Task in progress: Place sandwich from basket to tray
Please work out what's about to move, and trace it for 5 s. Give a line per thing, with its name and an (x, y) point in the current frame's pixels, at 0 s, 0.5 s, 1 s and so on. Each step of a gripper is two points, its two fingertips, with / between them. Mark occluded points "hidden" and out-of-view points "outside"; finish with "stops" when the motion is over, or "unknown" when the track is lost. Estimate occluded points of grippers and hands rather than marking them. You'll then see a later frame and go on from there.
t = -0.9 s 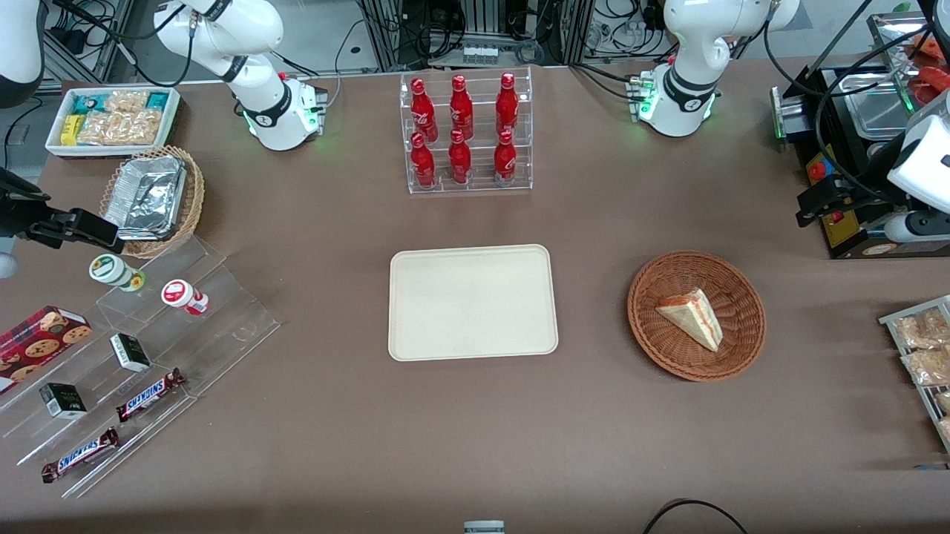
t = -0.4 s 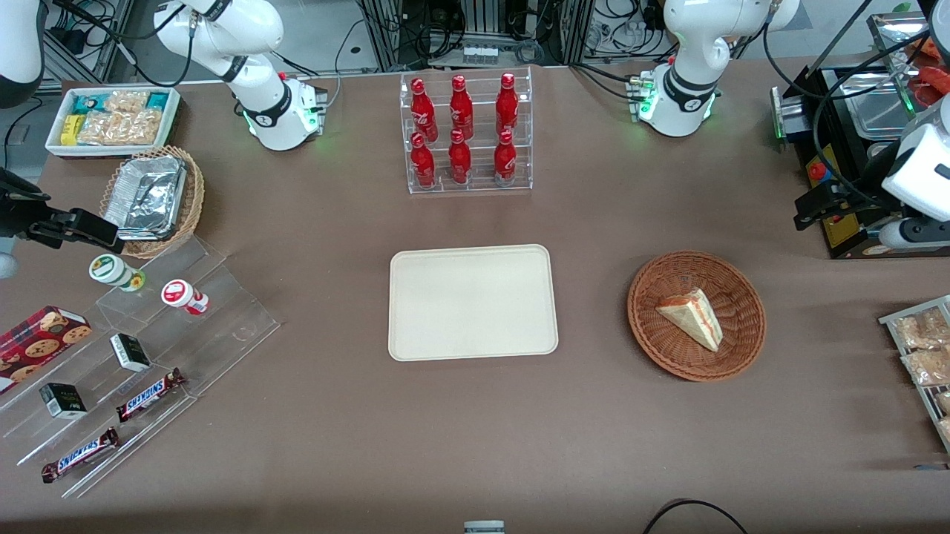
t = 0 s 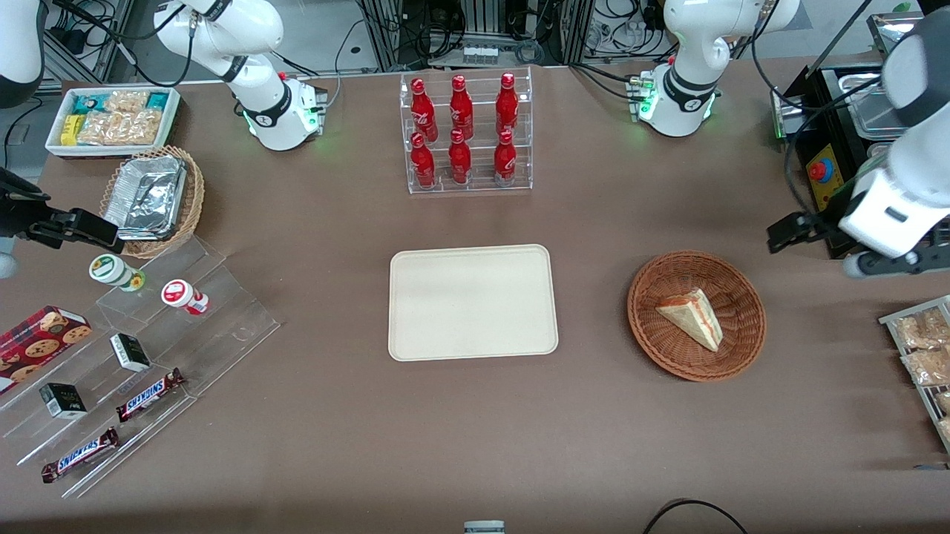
triangular sandwich: (692, 317) (692, 317) (692, 317) (692, 317) (693, 316) (696, 315) (698, 314) (659, 316) (574, 317) (503, 312) (477, 307)
gripper: (773, 248)/(829, 241) (721, 288)/(765, 272) (697, 302)/(731, 281) (686, 311)/(717, 289) (679, 315)/(708, 294) (683, 313)/(695, 305) (692, 307)/(699, 303) (664, 294)/(671, 291) (562, 295)/(569, 294) (493, 295)/(499, 294) (472, 287)/(479, 287)

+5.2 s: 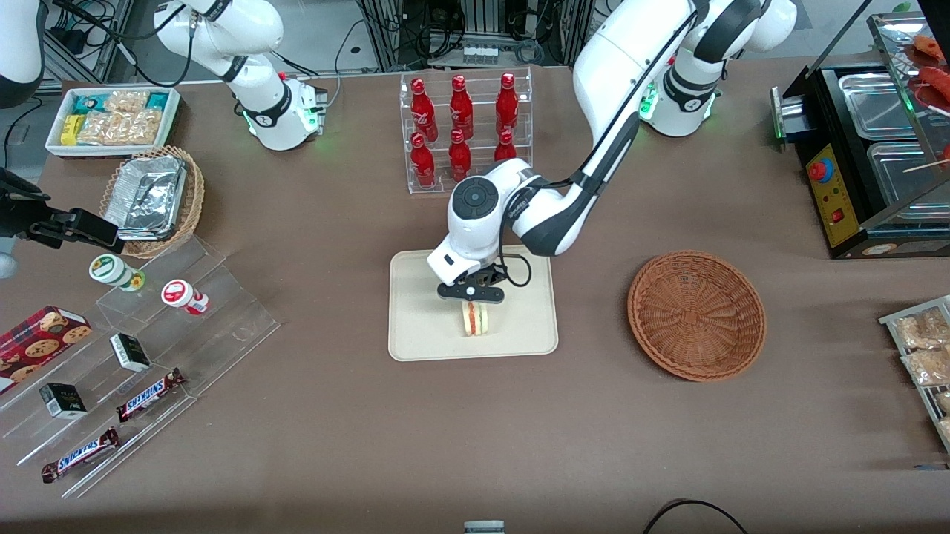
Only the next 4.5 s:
gripper: (471, 286)/(477, 286) (467, 281)/(474, 282) (445, 287)/(480, 291) (465, 286)/(511, 287) (573, 277)/(626, 267) (682, 265)/(740, 258) (742, 241)/(802, 239) (770, 229)/(829, 224) (793, 233)/(853, 227) (800, 237)/(861, 231)

